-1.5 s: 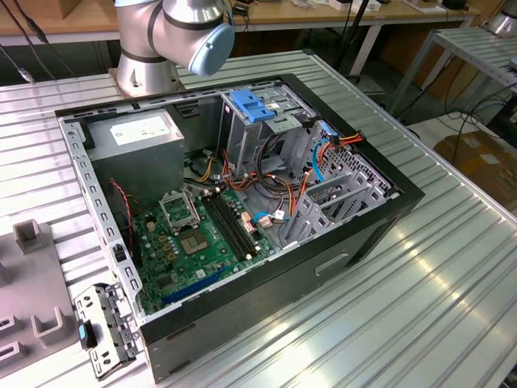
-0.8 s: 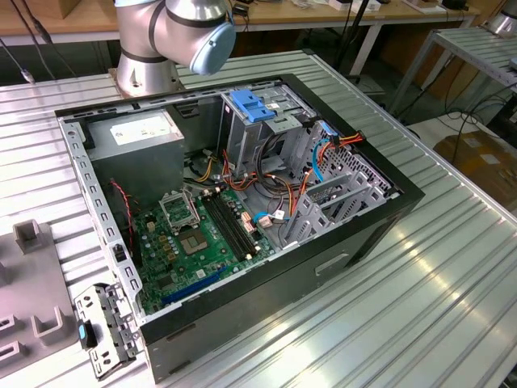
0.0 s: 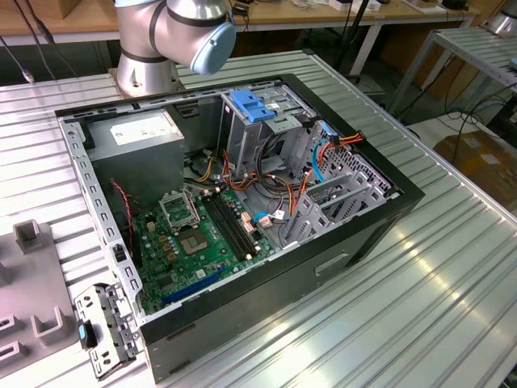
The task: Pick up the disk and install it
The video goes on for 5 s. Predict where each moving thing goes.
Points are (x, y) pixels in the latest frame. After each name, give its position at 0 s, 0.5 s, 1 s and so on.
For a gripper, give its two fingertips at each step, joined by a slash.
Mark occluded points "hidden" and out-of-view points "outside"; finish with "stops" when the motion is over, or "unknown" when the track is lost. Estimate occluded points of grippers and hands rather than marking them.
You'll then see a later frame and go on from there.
hard disk in blue caddy: hidden hidden hidden (1, 141) (3, 135) (5, 128) (7, 121) (9, 115) (12, 107) (15, 99) (17, 91)

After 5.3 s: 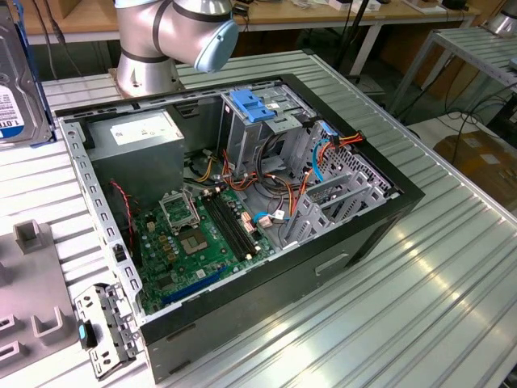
hard disk in blue caddy: (19, 86) (22, 83) (26, 80) (29, 78) (33, 76) (37, 75) (39, 74) (40, 74) (44, 73) (48, 72) (53, 72)
gripper: outside outside outside outside outside outside outside outside outside outside (1, 43)/(5, 58)

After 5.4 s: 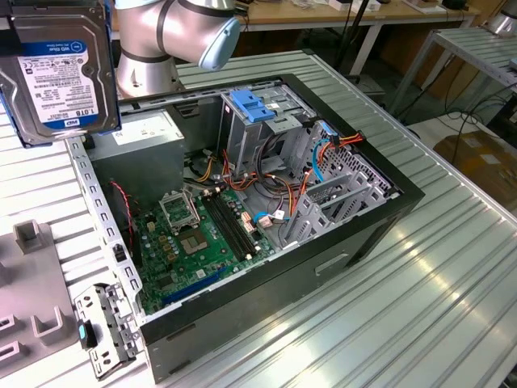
hard disk in blue caddy: (57, 71) (65, 71) (73, 71) (85, 70) (95, 70) (106, 69) (116, 68) (126, 68) (137, 67) (152, 66) (170, 65)
gripper: (8, 42)/(13, 57) (16, 42)/(21, 57) (26, 42)/(31, 56) (41, 41)/(46, 55) (51, 41)/(57, 55) (65, 40)/(72, 54) (77, 40)/(84, 53) (87, 40)/(95, 52) (99, 39)/(106, 52) (119, 39)/(128, 51) (136, 38)/(145, 50)

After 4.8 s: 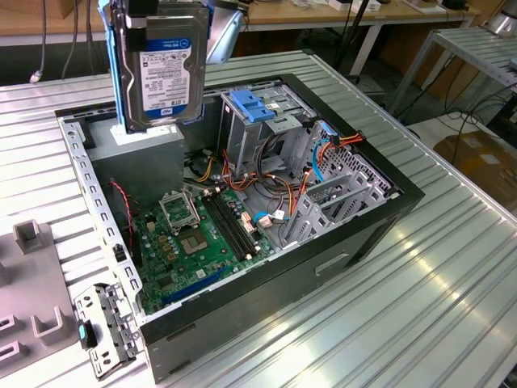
hard disk in blue caddy: (162, 65) (177, 65) (185, 65) (185, 65) (186, 65) (187, 66) (188, 67) (188, 68) (190, 70) (191, 72) (192, 73)
gripper: (129, 39)/(137, 50) (147, 39)/(156, 50) (155, 39)/(164, 50) (155, 39)/(165, 50) (156, 39)/(165, 51) (157, 40)/(166, 52) (157, 41)/(166, 53) (158, 42)/(167, 54) (159, 43)/(168, 55) stops

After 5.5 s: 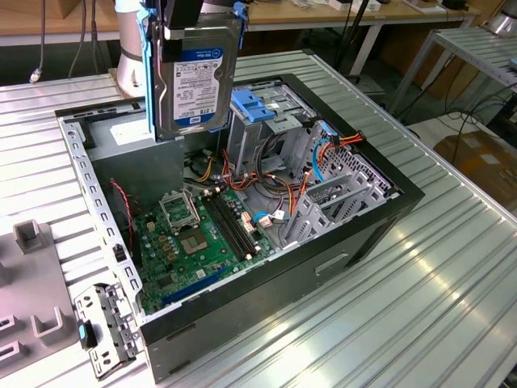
hard disk in blue caddy: (193, 75) (196, 79) (199, 82) (202, 85) (205, 88) (209, 88) (214, 87) (219, 86) (224, 86) (225, 89) (230, 95)
gripper: (163, 49)/(173, 61) (167, 53)/(176, 65) (169, 55)/(179, 68) (173, 60)/(184, 73) (174, 61)/(185, 74) (175, 62)/(186, 74) (183, 61)/(194, 73) (195, 59)/(206, 71) (196, 60)/(207, 72) (197, 61)/(209, 74) (203, 68)/(214, 81)

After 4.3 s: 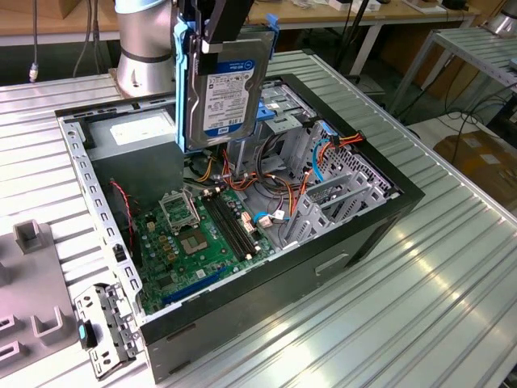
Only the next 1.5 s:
hard disk in blue caddy: (225, 87) (228, 92) (234, 98) (239, 105)
gripper: (196, 61)/(208, 73) (200, 65)/(212, 78) (206, 71)/(218, 85) (214, 80)/(226, 94)

